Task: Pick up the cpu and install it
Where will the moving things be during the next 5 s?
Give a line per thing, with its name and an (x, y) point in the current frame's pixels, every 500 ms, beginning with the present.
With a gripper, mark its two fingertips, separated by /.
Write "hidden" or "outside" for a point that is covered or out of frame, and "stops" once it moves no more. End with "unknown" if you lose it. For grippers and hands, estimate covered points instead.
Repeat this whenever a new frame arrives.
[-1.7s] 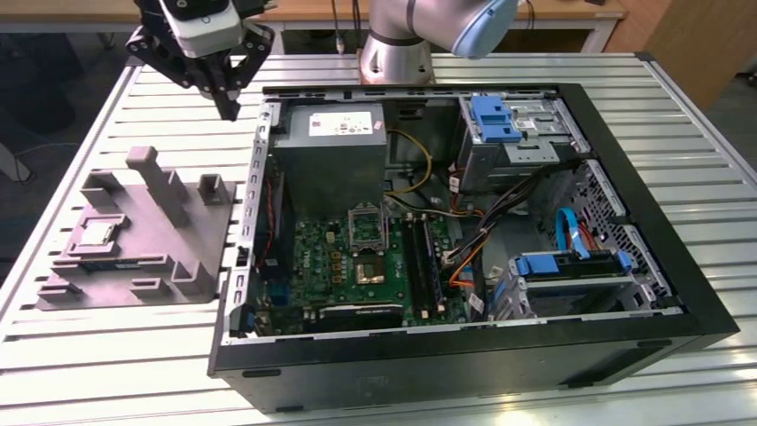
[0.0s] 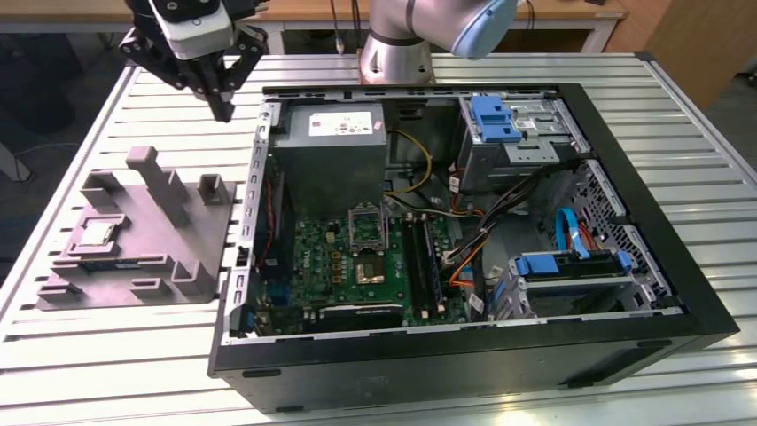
gripper: (228, 123)/(228, 123) (225, 123)/(225, 123) (223, 124)/(223, 124) (222, 124)/(221, 124) (221, 124)/(220, 124) (219, 125)/(219, 125) (218, 125)/(217, 125) (216, 125)/(216, 125) stops

